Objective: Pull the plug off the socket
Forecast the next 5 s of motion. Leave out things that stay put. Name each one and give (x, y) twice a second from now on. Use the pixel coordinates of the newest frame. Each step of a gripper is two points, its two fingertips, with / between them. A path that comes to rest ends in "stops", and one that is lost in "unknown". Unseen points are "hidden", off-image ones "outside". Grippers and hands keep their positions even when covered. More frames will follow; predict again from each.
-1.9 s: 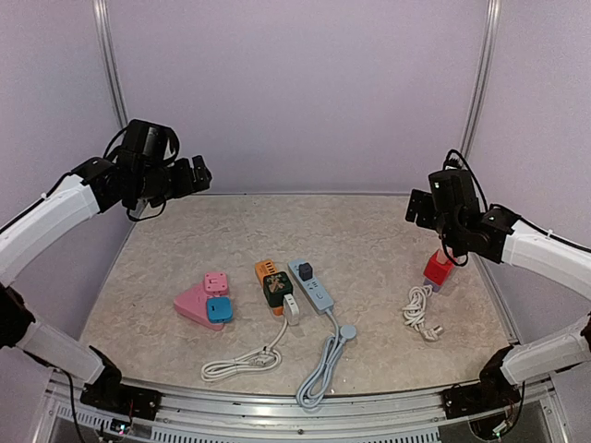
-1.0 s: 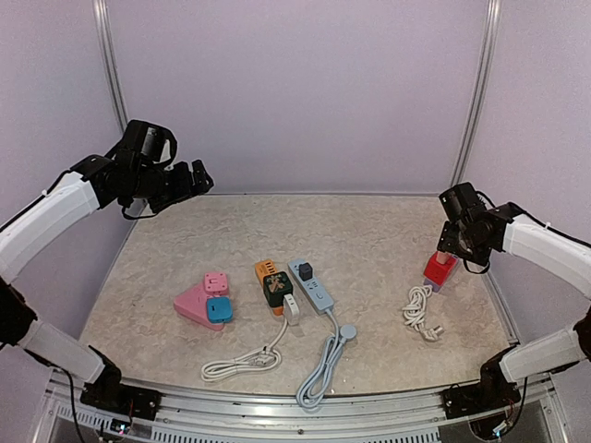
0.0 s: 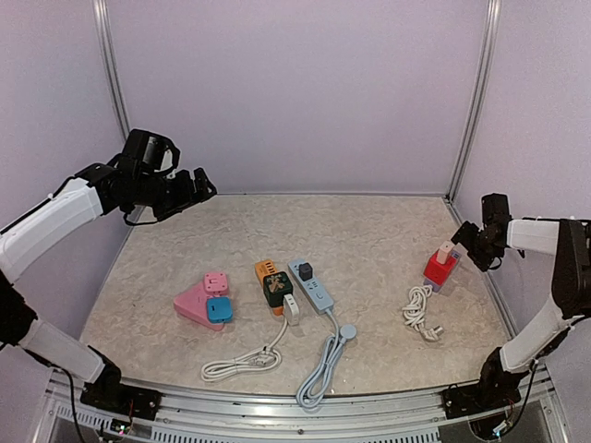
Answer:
purple power strip: (441, 272) (435, 272) (381, 272) (355, 277) (355, 277) (355, 277) (355, 277) (355, 277) (355, 275) (346, 272) (343, 271)
red cube adapter: (440, 268) (433, 267) (388, 273) (369, 280) (369, 280) (369, 280) (369, 280) (369, 280) (366, 277) (355, 275) (351, 274)
small pale pink plug: (445, 252) (439, 251) (391, 257) (370, 264) (372, 264) (372, 264) (372, 264) hidden hidden hidden hidden
robot's left gripper: (183, 206)/(215, 190) (181, 206)/(213, 190) (191, 215)/(220, 197) (206, 226)/(235, 208) (219, 227)/(247, 209) (261, 226)/(283, 206) (304, 233)/(317, 221) (314, 240)/(325, 231) (316, 242)/(325, 234) (327, 248)/(329, 247) (334, 254)/(335, 254)
robot's right gripper: (455, 240)/(473, 259) (440, 251)/(452, 264) (366, 248)/(379, 254) (328, 257)/(346, 259) (342, 235)/(368, 233) (348, 240)/(371, 234) (363, 255)/(380, 249) (362, 268)/(380, 259) (367, 266)/(376, 264) (341, 259)/(358, 257) (345, 261)/(356, 259)

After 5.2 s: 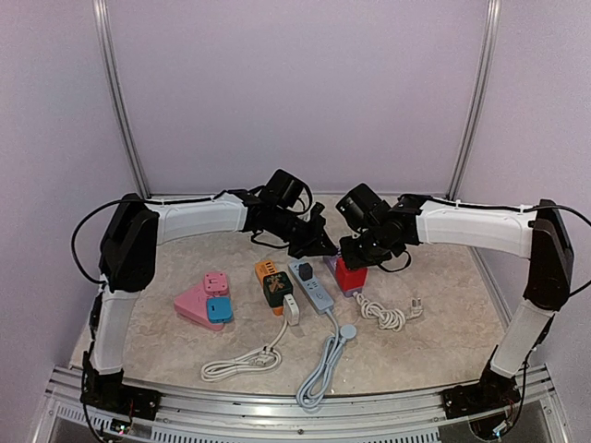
small pale pink plug: hidden hidden hidden hidden hidden hidden (403, 232) (396, 245) (395, 257) stops
robot's left gripper: (337, 252)/(337, 252) (345, 264)/(345, 264) (345, 264)/(345, 264) (346, 265)/(346, 265) (346, 265)/(346, 265) (344, 241)/(345, 240) (293, 225)/(295, 224) (285, 229)/(288, 228) (286, 230)/(289, 228) stops
robot's right gripper: (347, 260)/(356, 259) (348, 260)/(357, 259) (348, 260)/(357, 258) (349, 259)/(358, 257) (352, 231)/(362, 230) (386, 220)/(395, 221) (399, 227)/(406, 229) (397, 237)/(404, 241) (399, 242)/(408, 247) (398, 237)/(413, 241) (367, 243)/(398, 243)

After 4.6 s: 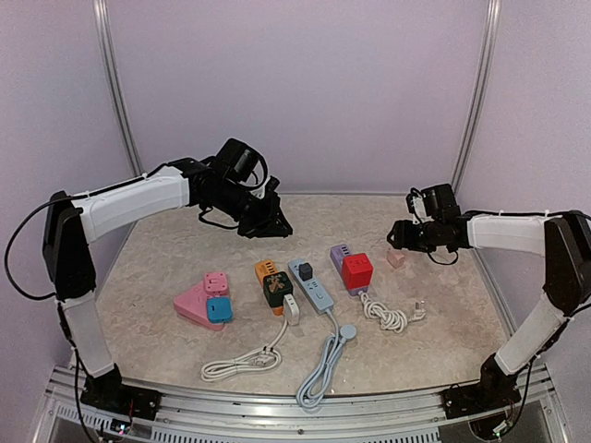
purple power strip: (349, 269) (349, 269) (349, 269) (349, 269) (354, 285) (356, 299) (355, 300) (354, 297) stops
red cube adapter: (356, 270) (356, 270) (356, 271) (356, 272) (363, 289) (366, 303) (364, 306) (362, 302) (362, 299) stops
robot's left gripper: (289, 233)/(292, 232) (290, 233)/(293, 231) (294, 231)/(297, 230) (311, 239)/(314, 238) (340, 265)/(342, 264) (349, 281)/(351, 280) (353, 290)/(355, 290) stops
robot's right gripper: (387, 238)/(406, 241) (357, 242)/(390, 240) (343, 267)/(370, 261) (347, 272)/(366, 267) (354, 298)/(374, 292) (358, 303)/(378, 297) (356, 304)/(377, 298) (353, 299)/(374, 292) (351, 298)/(372, 290) (352, 293)/(372, 285) (354, 293)/(375, 286)

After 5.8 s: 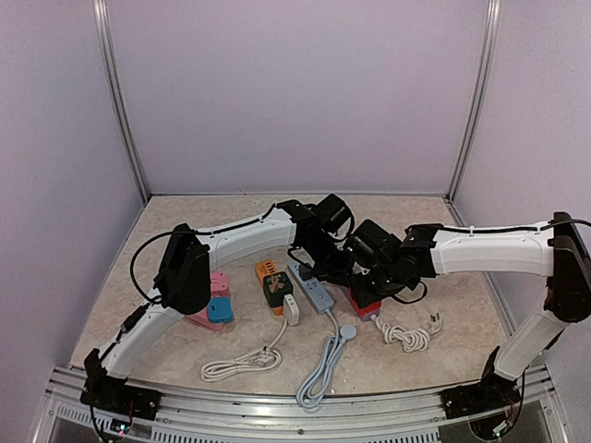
red cube adapter: (365, 297) (366, 296) (361, 300) (358, 292) (376, 267) (390, 242) (381, 231) (374, 231) (376, 234) (384, 236) (388, 237)
robot's left gripper: (351, 289)/(353, 289) (352, 289)/(354, 289) (350, 291)/(352, 291) (352, 292)/(353, 292) (352, 291)/(354, 290) (339, 279)/(342, 279) (299, 250)/(305, 249) (266, 256)/(273, 255) (269, 253)/(275, 252) (273, 253)/(280, 251) (273, 250)/(279, 249)
robot's right gripper: (353, 296)/(374, 287) (357, 294)/(377, 288) (349, 300)/(370, 290) (348, 286)/(369, 279) (352, 275)/(374, 269) (384, 228)/(403, 231) (375, 222)/(391, 228) (372, 220)/(384, 228) (375, 220)/(388, 229) (379, 224)/(400, 233) (386, 204)/(411, 208)

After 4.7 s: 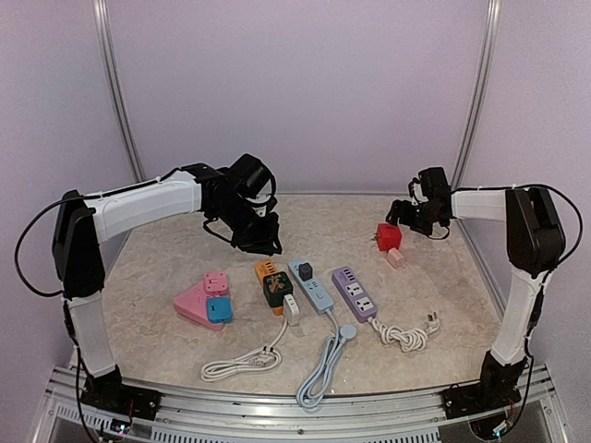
light blue power strip: (311, 286) (311, 286) (311, 286) (311, 286) (311, 286) (320, 291) (334, 298) (325, 295) (317, 292) stops
small dark grey plug: (306, 271) (306, 271) (306, 271) (306, 271) (306, 271) (314, 276) (329, 283) hidden hidden hidden hidden
robot's left gripper: (275, 252)/(281, 251) (266, 248)/(272, 246) (261, 246)/(267, 244) (261, 252)/(266, 250) (261, 254)/(266, 252) (269, 248)/(275, 245) (300, 253)/(305, 251) (290, 264)/(295, 262) (292, 263)/(294, 262) (304, 261)/(304, 261) (302, 273)/(302, 273)
robot's right gripper: (387, 219)/(410, 226) (360, 214)/(384, 213) (304, 239)/(323, 234) (297, 262)/(313, 256) (298, 270)/(310, 266) (308, 273)/(315, 270) (321, 281)/(329, 278) (309, 275)/(317, 272) (295, 282)/(312, 273) (304, 283)/(320, 275) (304, 279)/(315, 274)

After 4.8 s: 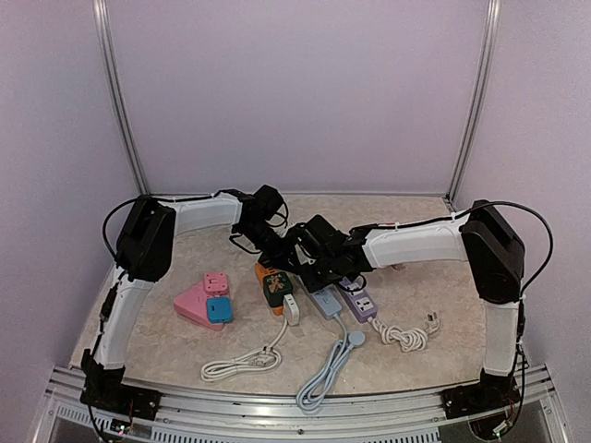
small dark grey plug: hidden hidden hidden hidden hidden hidden hidden (332, 243) (334, 248) (336, 254) (336, 256)
robot's left gripper: (302, 273)/(302, 273) (301, 274)/(301, 274) (303, 275)/(303, 275) (306, 279)/(306, 279) (307, 280)/(307, 280) (308, 278)/(308, 278) (303, 259)/(304, 259) (276, 245)/(278, 245) (272, 247)/(273, 247) stops
robot's right gripper: (304, 281)/(318, 275) (306, 279)/(313, 275) (306, 278)/(313, 275) (308, 277)/(316, 274) (307, 269)/(315, 266) (319, 247)/(327, 245) (335, 234)/(343, 234) (329, 240)/(336, 241) (332, 244)/(339, 246) (333, 250)/(347, 253) (337, 244)/(358, 244)

